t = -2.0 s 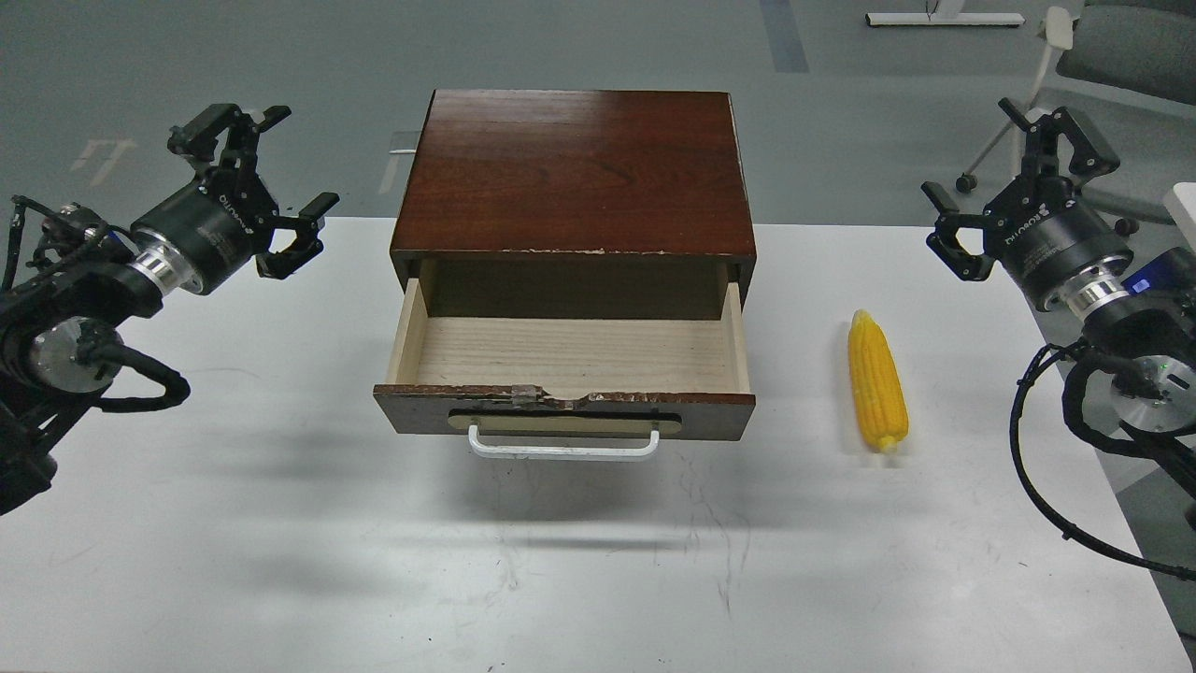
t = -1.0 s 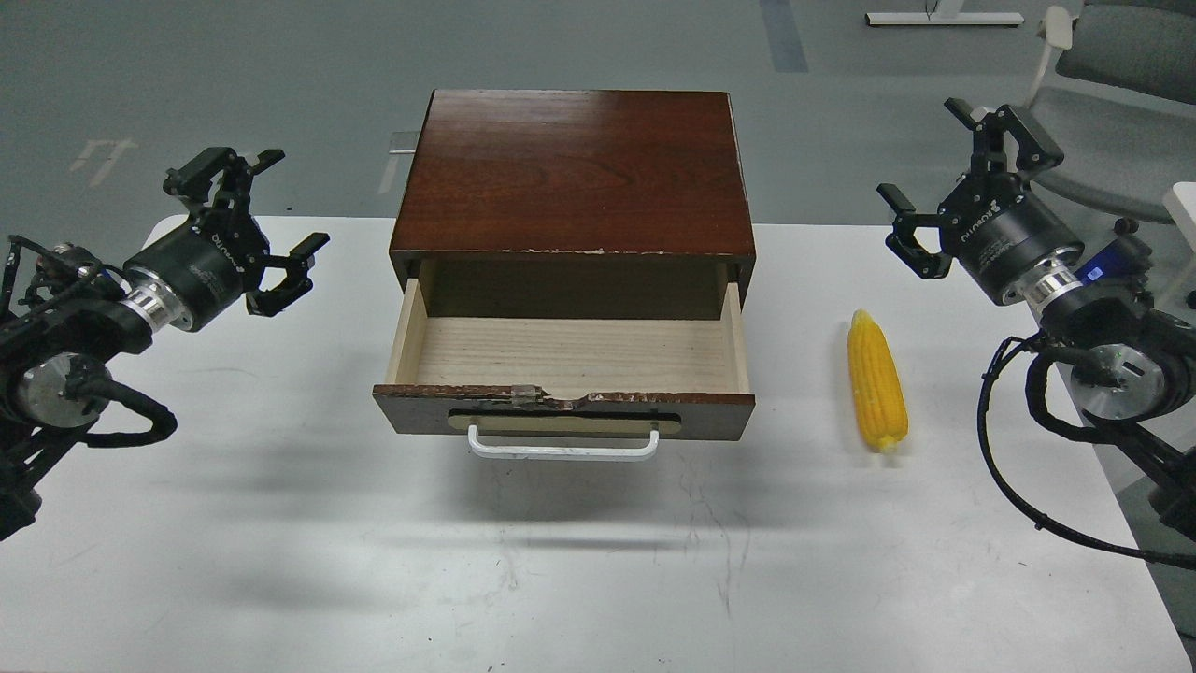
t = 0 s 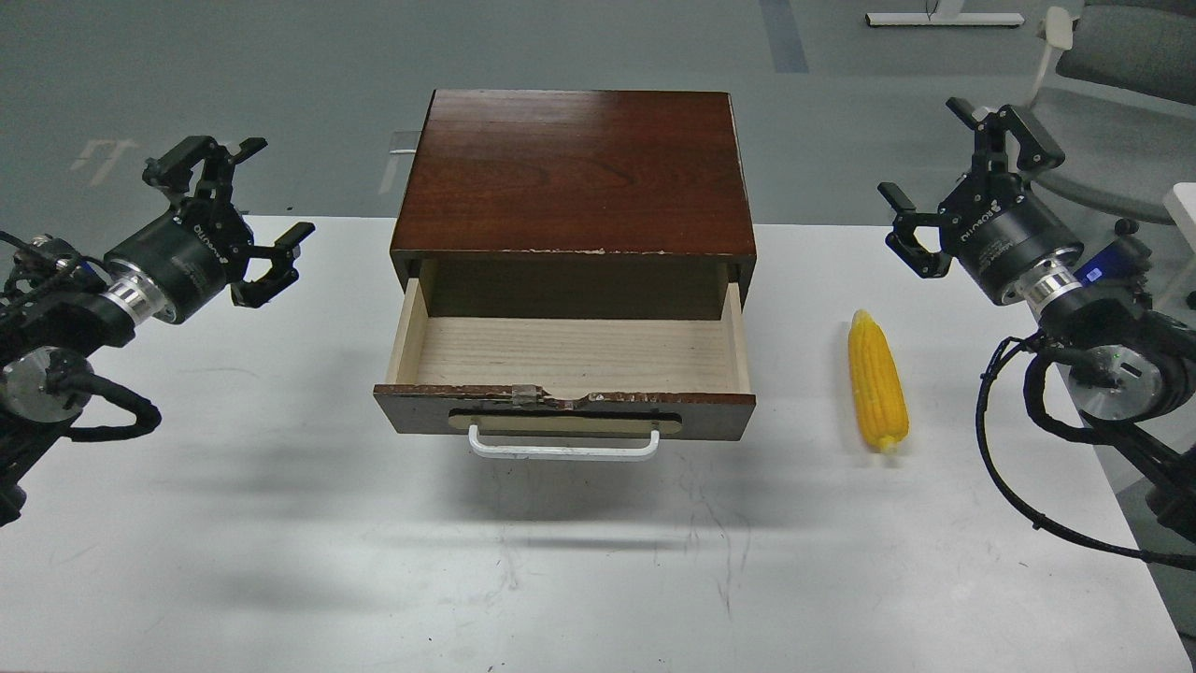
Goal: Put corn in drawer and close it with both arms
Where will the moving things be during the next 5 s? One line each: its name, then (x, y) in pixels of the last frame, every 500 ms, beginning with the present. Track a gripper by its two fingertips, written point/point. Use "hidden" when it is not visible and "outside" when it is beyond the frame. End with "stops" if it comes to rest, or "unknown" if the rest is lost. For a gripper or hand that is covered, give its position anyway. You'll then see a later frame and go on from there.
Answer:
yellow corn cob: (876, 381) (876, 381) (876, 381) (874, 381) (871, 381) (880, 232) (684, 48) (464, 269) (509, 313) (530, 343) (535, 349)
robot's left gripper: (248, 127)/(297, 205) (236, 131)/(287, 208) (232, 129)/(285, 206) (224, 138)/(279, 213) (219, 143)/(274, 218) (218, 143)/(273, 218) (217, 140)/(272, 215) (205, 135)/(261, 211) stops
robot's right gripper: (961, 90)/(894, 168) (928, 102)/(881, 182) (907, 286)/(967, 284) (862, 342)/(915, 333) (851, 352)/(855, 351) (890, 169)/(890, 169) outside (439, 266)/(439, 266) (485, 320)/(489, 276) (517, 346)/(527, 256) (457, 203)/(501, 129)

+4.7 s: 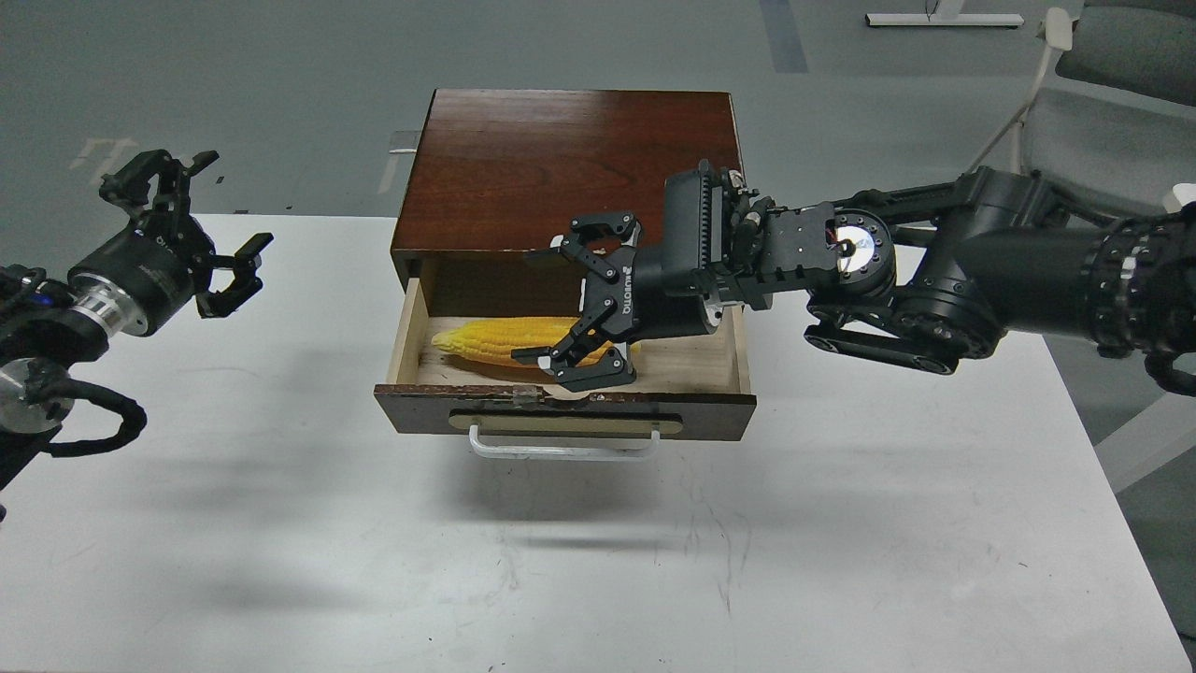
robot's left gripper: (199, 141)/(254, 216) (202, 150)/(255, 225) (209, 134)/(236, 207) (117, 1)/(102, 51) (385, 49)/(333, 5) (610, 215)/(581, 142) (662, 282)/(660, 271) (576, 348)/(575, 339) (546, 381)/(546, 381) (528, 411)/(528, 411) (505, 467)/(505, 467)
robot's right gripper: (517, 345)/(529, 255) outside (1026, 0)/(970, 90) (1110, 97)/(1043, 174) (1104, 105)/(1039, 182) (1101, 123)/(1039, 199) (1088, 151)/(1032, 225) (1093, 156)/(1039, 229) (1068, 167)/(1016, 239) (1063, 173)/(1013, 243) (1061, 175)/(1011, 244)

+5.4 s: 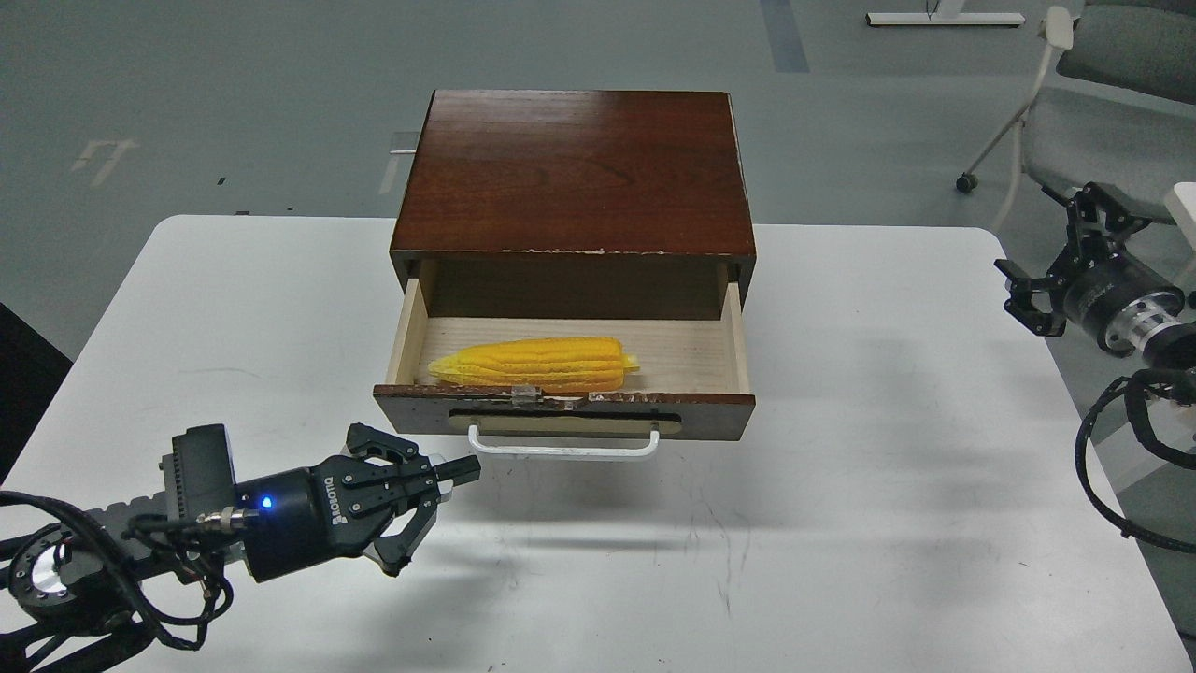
yellow corn cob: (536, 365) (536, 365) (536, 365) (536, 365) (536, 364) (535, 360) (540, 337) (542, 314) stops
wooden drawer with white handle: (568, 353) (568, 353) (568, 353) (568, 353) (568, 353) (567, 349) (570, 328) (572, 303) stops
robot's left gripper: (481, 467)/(481, 467) (482, 471)/(482, 471) (514, 462)/(514, 462) (510, 459)/(510, 459) (512, 463)/(512, 463) (513, 456)/(513, 456) (529, 426)/(529, 426) (541, 389)/(541, 389) (552, 381)/(552, 381) (533, 391)/(533, 391) (534, 411)/(534, 411)

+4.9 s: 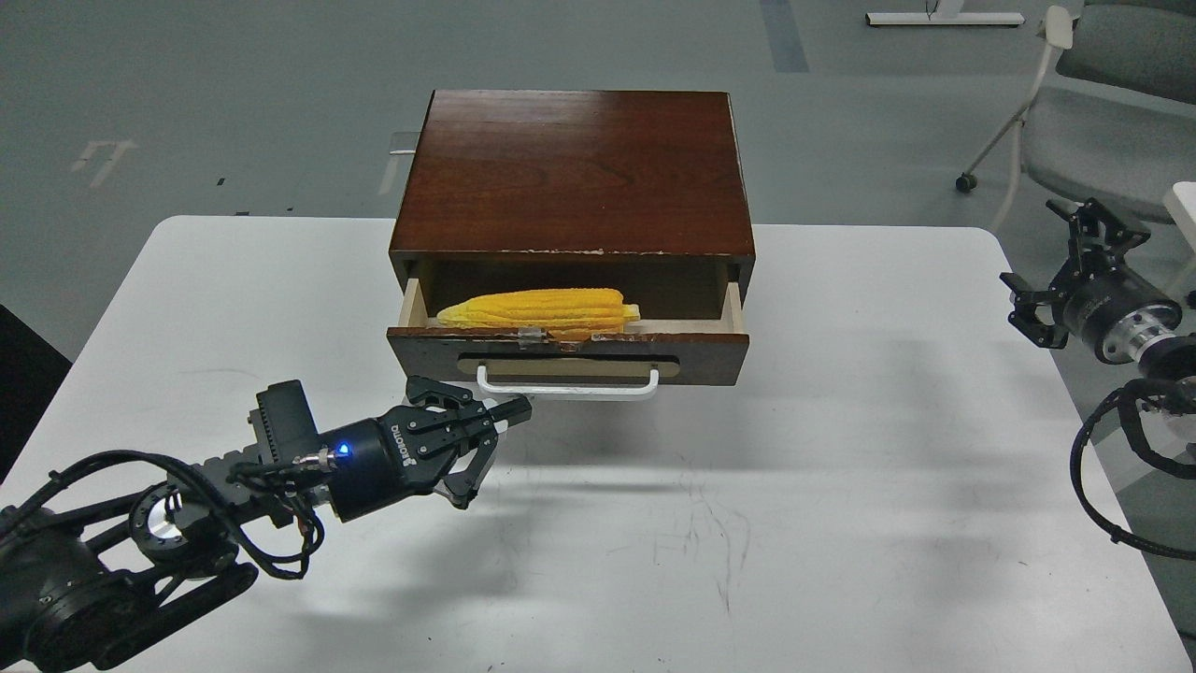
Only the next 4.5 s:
yellow corn cob: (540, 314) (540, 314) (542, 283) (542, 267) hidden hidden hidden hidden hidden hidden
wooden drawer with white handle: (570, 303) (570, 303) (572, 277) (572, 259) (572, 250) (572, 242) stops
robot's left gripper: (534, 407)/(534, 407) (534, 402)/(534, 402) (537, 358)/(537, 358) (546, 340)/(546, 340) (540, 325)/(540, 325) (539, 314)/(539, 314) (544, 330)/(537, 320) (583, 395)/(551, 337) outside/(379, 2) (237, 51)/(237, 115)
robot's right gripper: (1064, 194)/(1017, 260) (1063, 194)/(1016, 260) (1065, 194)/(1018, 261) (1078, 193)/(1030, 260) (1078, 193)/(1031, 260) (1079, 193)/(1031, 260) (1079, 193)/(1031, 261) (1072, 196)/(1025, 263) (1055, 157)/(1004, 225) (1004, 96)/(938, 161)

